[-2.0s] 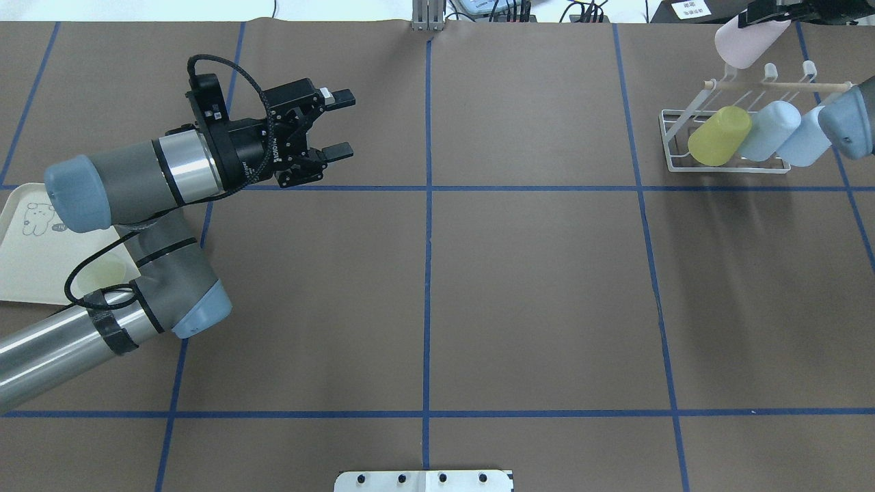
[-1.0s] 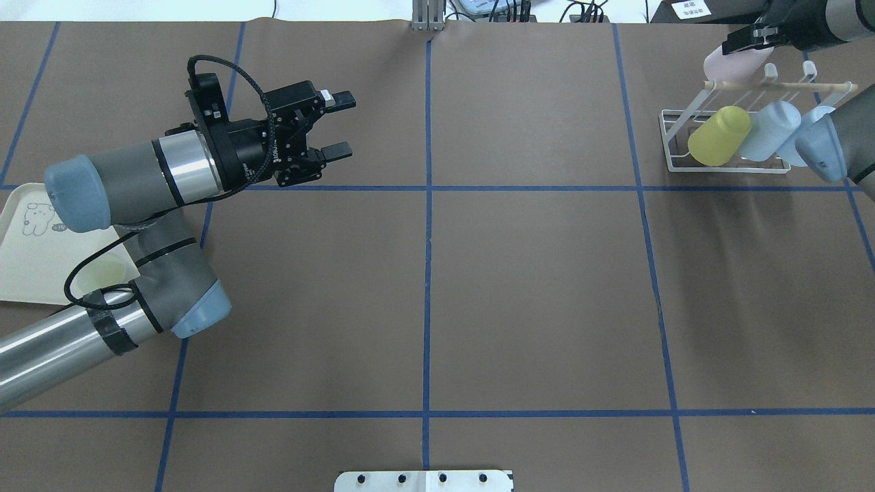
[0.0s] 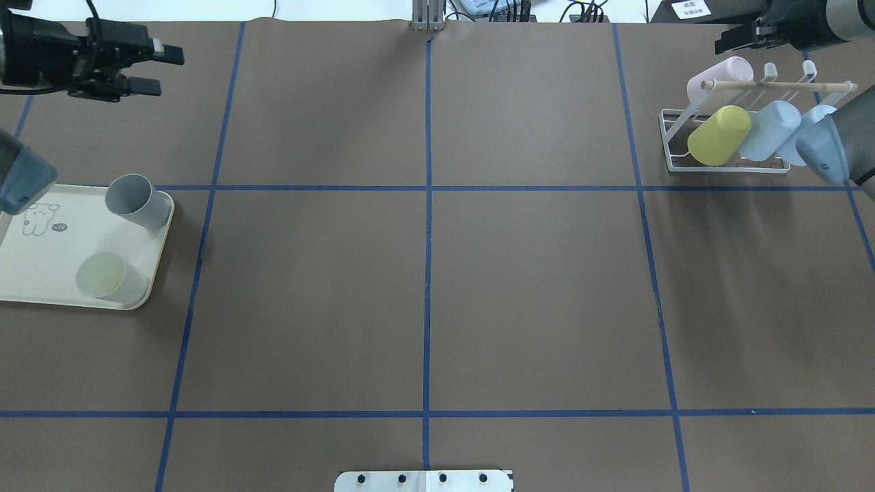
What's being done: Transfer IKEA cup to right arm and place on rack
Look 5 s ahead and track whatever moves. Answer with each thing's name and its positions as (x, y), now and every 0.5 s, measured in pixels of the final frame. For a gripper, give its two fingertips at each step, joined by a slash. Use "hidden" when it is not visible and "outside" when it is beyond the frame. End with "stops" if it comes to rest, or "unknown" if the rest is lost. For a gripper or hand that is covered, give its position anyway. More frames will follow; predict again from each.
grey cup: (138, 201) (138, 201) (138, 201) (138, 201) (138, 201) (132, 193) (119, 177) (171, 153) (281, 123) (391, 93) (433, 75)
robot's left gripper: (162, 88)/(183, 60) (91, 139)/(122, 128) (73, 146)/(113, 141) (64, 150)/(112, 155) (78, 178)/(124, 186) (101, 192)/(130, 198) (109, 186)/(110, 187) (101, 142)/(102, 142) (236, 115)/(237, 115) (365, 110)/(366, 109) (419, 100)/(419, 98)
robot's right gripper: (718, 48)/(765, 43) (721, 61)/(768, 56) (720, 67)/(765, 62) (719, 71)/(764, 67) (719, 73)/(764, 69) (720, 73)/(765, 69) (719, 72)/(764, 69) (698, 67)/(742, 71) (647, 60)/(686, 83) (585, 78)/(606, 119) (552, 65)/(554, 126)

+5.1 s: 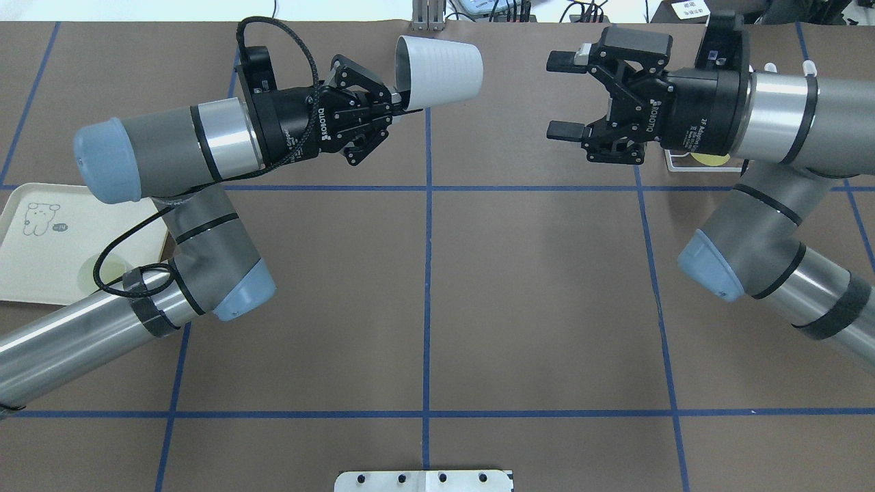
grey cup: (439, 72) (442, 87) (456, 104) (469, 118) (470, 123) (471, 126) (522, 100) (603, 65) (692, 39) (756, 22) (795, 15)
robot's left gripper: (421, 100)/(420, 98) (429, 118)/(428, 116) (442, 134)/(442, 132) (456, 151)/(455, 149) (457, 152)/(457, 149) (447, 170)/(435, 113) (391, 154)/(383, 97) (334, 132)/(342, 86) (314, 132)/(327, 90) stops
robot's right gripper: (548, 65)/(548, 127) (522, 68)/(517, 135) (506, 73)/(503, 140) (496, 85)/(495, 150) (487, 97)/(487, 148) (487, 97)/(487, 144) (531, 66)/(536, 106) (608, 44)/(623, 73) (705, 13)/(735, 29) (772, 0)/(812, 1) (785, 1)/outside

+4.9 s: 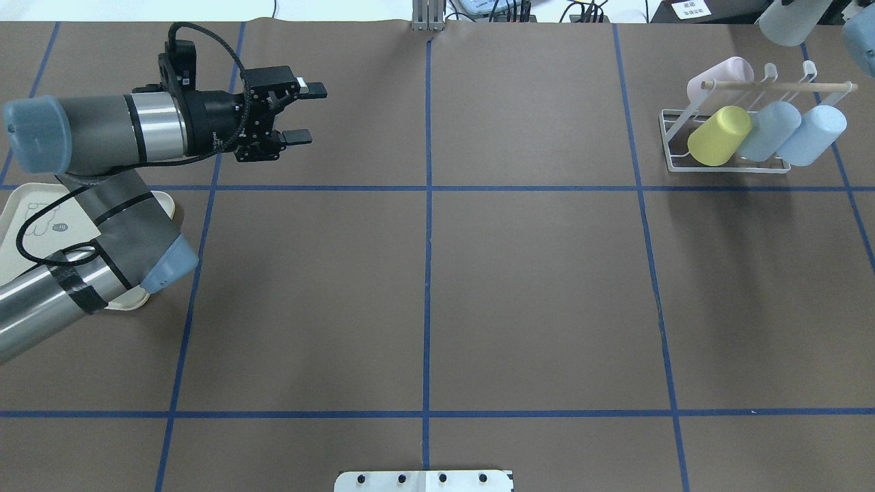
grey cup: (794, 15) (797, 17) (794, 40) (788, 53) (784, 58) (776, 65) (756, 82) stops
robot's left gripper: (311, 133)/(324, 92) (311, 134)/(325, 93) (311, 134)/(325, 93) (311, 133)/(324, 92) (311, 133)/(324, 92) (310, 131)/(323, 90) (266, 113)/(283, 76) (160, 123)/(189, 104) (92, 178)/(124, 167) (63, 182)/(100, 183) (32, 183)/(81, 192)
robot's right gripper: (785, 0)/outside (787, 13)/(826, 12) (785, 31)/(822, 31) (775, 43)/(811, 44) (770, 51)/(807, 50) (765, 53)/(809, 52) (752, 43)/(800, 44) (724, 40)/(775, 46) (692, 46)/(742, 56) (687, 55)/(737, 64) (689, 62)/(740, 71)

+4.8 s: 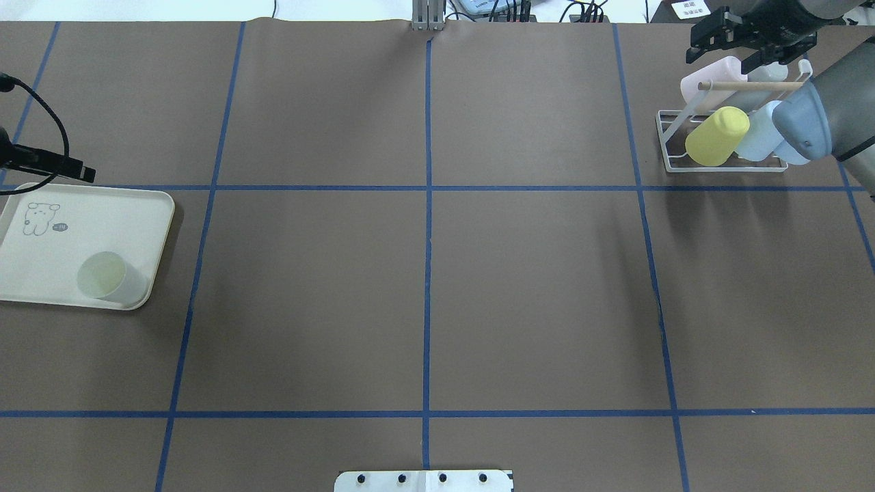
cream white cup: (112, 279) (112, 279) (112, 279) (110, 278) (98, 275) (87, 272) (105, 228) (208, 194) (295, 177) (356, 175) (392, 150)
robot's left gripper: (46, 171)/(91, 178) (38, 216)/(87, 226) (66, 254)/(113, 264) (57, 268)/(104, 277) (74, 278)/(97, 282) (66, 272)/(67, 272) (81, 225)/(82, 225) (179, 193)/(181, 192) (271, 184)/(272, 184) (348, 188)/(349, 187) (373, 168)/(373, 167)
robot's right gripper: (689, 59)/(740, 69) (688, 64)/(738, 73) (688, 68)/(738, 77) (686, 69)/(736, 79) (686, 69)/(736, 79) (684, 65)/(735, 75) (675, 62)/(726, 78) (632, 78)/(683, 102) (574, 99)/(620, 130) (539, 111)/(578, 148) (522, 108)/(548, 152)

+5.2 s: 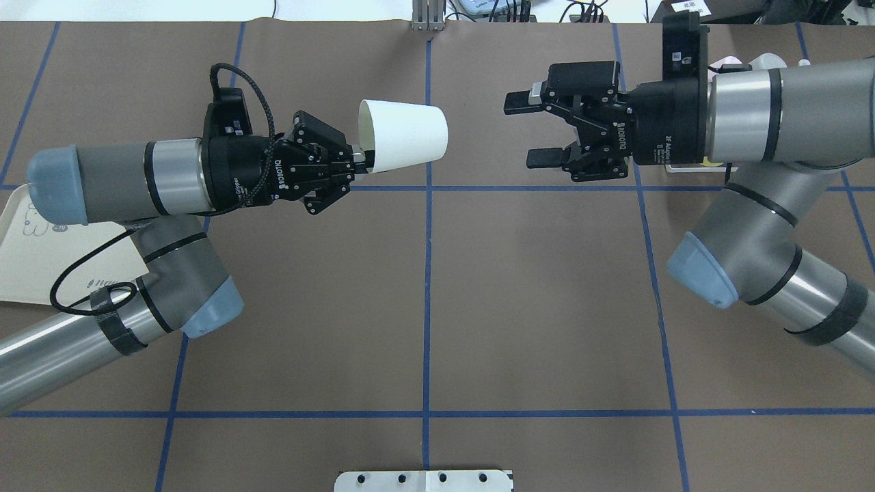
cream white cup: (403, 135) (417, 136) (419, 141) (437, 151) (445, 166) (447, 172) (447, 172) (456, 165) (499, 144) (577, 121) (665, 78)
robot's left gripper: (385, 162)/(385, 160) (409, 165)/(409, 163) (412, 173)/(411, 171) (429, 183)/(429, 181) (437, 199)/(436, 197) (439, 205)/(438, 203) (440, 210)/(435, 194) (421, 231)/(398, 165) (378, 191)/(351, 124) (317, 158)/(302, 113) (243, 128)/(252, 103)
robot's right gripper: (509, 108)/(530, 157) (481, 122)/(495, 174) (476, 123)/(484, 178) (467, 129)/(474, 184) (464, 132)/(472, 186) (461, 135)/(469, 187) (456, 142)/(462, 182) (462, 140)/(467, 180) (507, 120)/(509, 155) (581, 102)/(588, 126) (670, 61)/(684, 79)

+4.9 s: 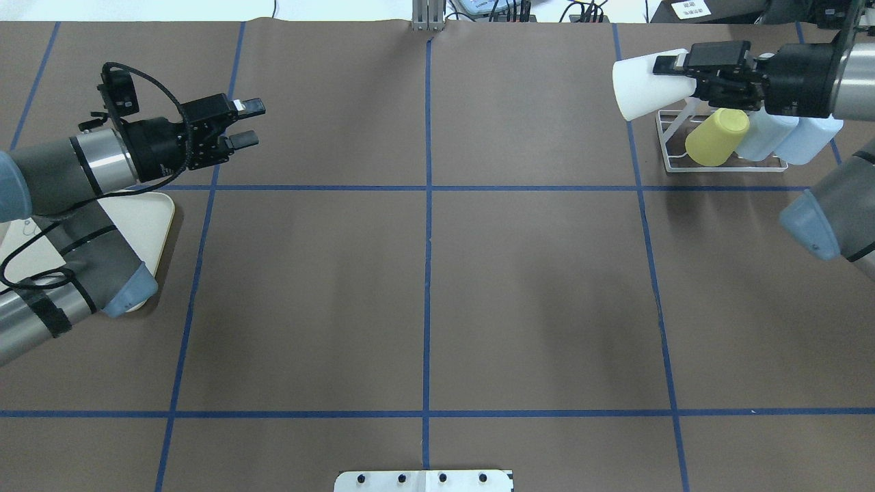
cream white cup: (652, 85) (736, 41) (805, 18) (831, 10) (835, 27) (829, 40) (826, 46) (824, 51) (813, 62) (792, 78) (792, 78)
robot's left gripper: (257, 134)/(263, 107) (161, 90)/(189, 78) (65, 53)/(110, 54) outside/(45, 54) outside/(29, 83) outside/(25, 88) outside/(27, 88) outside/(28, 88) outside/(28, 87) outside/(29, 86) outside/(29, 94)
robot's right gripper: (656, 66)/(669, 85) (736, 22)/(760, 36) outside/(836, 3) outside (824, 14)/(860, 16) (816, 26)/(852, 29) (812, 34)/(848, 36) (812, 38)/(847, 39) (810, 43)/(845, 44) (802, 44)/(852, 45) (798, 39)/(848, 40)

